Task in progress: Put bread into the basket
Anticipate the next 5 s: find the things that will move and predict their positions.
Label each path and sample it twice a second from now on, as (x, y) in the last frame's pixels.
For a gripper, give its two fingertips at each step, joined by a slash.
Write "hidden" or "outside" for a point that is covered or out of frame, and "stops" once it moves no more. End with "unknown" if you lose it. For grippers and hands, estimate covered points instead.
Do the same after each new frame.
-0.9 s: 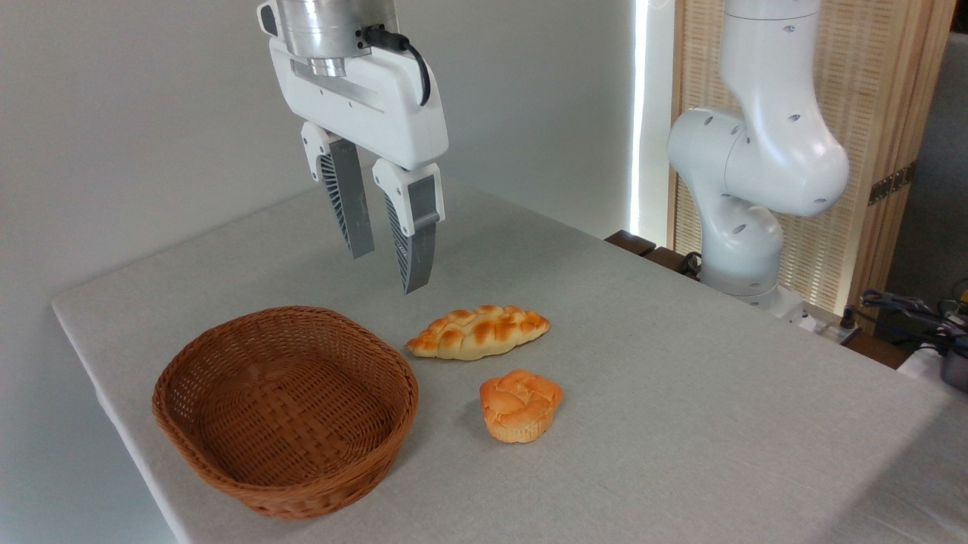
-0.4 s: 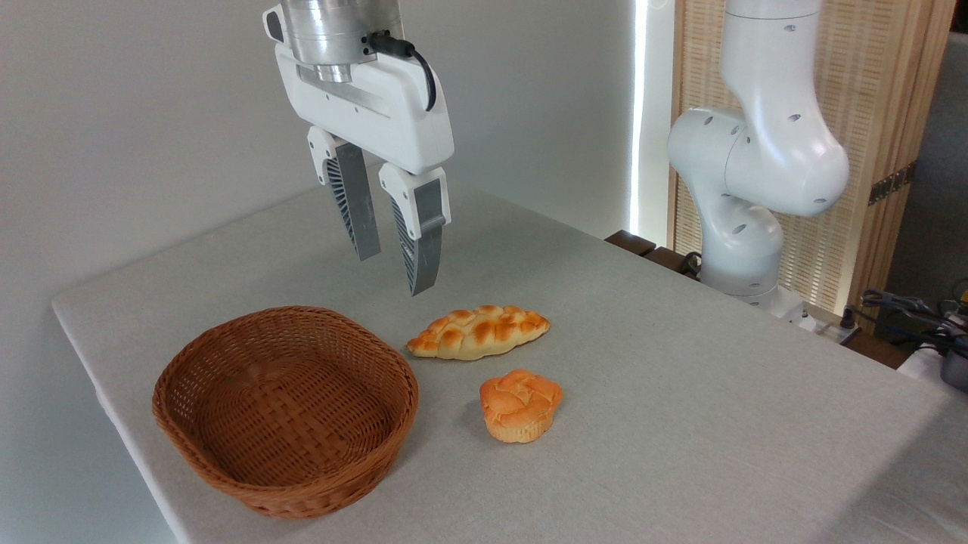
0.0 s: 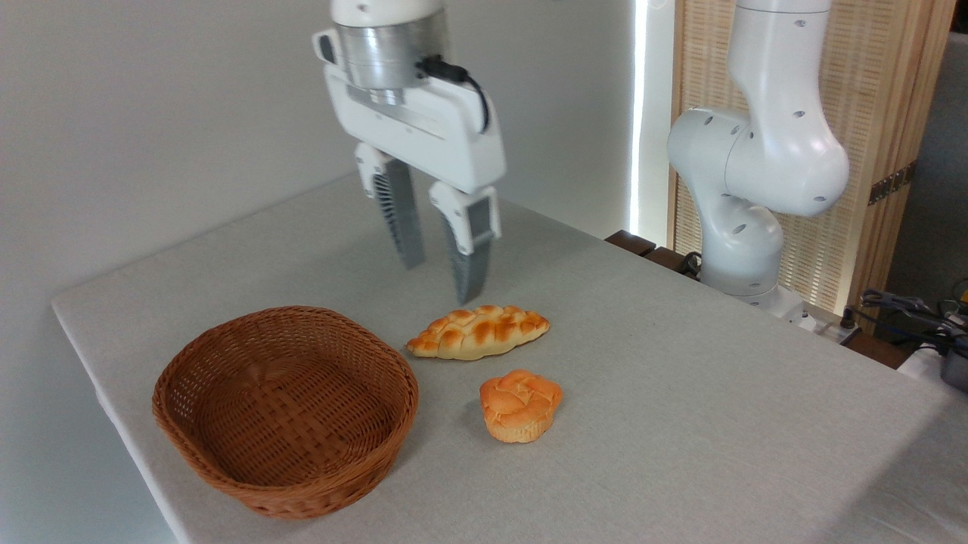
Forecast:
round orange bread bun: (520, 405) (520, 405) (520, 405) (520, 405) (520, 405) (520, 405) (518, 406) (496, 372) (375, 381) (337, 406) (336, 419)
white gripper with grey fingers: (414, 264)/(470, 301) (475, 310)/(519, 349) (487, 342)/(520, 385) (497, 358)/(529, 403) (506, 374)/(538, 420) (505, 389)/(534, 431) (510, 397)/(529, 426) (490, 361)/(505, 384) (374, 372)/(383, 396) (334, 397)/(342, 423) (330, 359)/(353, 389)

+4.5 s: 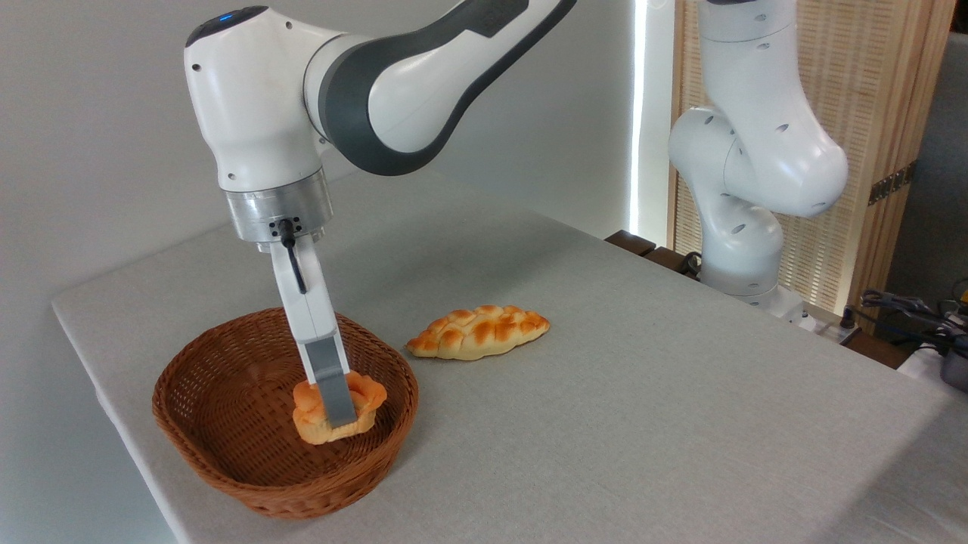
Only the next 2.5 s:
round orange bread bun: (337, 406) (336, 419) (334, 431) (333, 441) stops
white gripper with grey fingers: (334, 397)/(342, 423) (330, 359)/(353, 389) (326, 320)/(364, 355) (326, 286)/(378, 325) (345, 275)/(403, 311) (357, 267)/(417, 302)

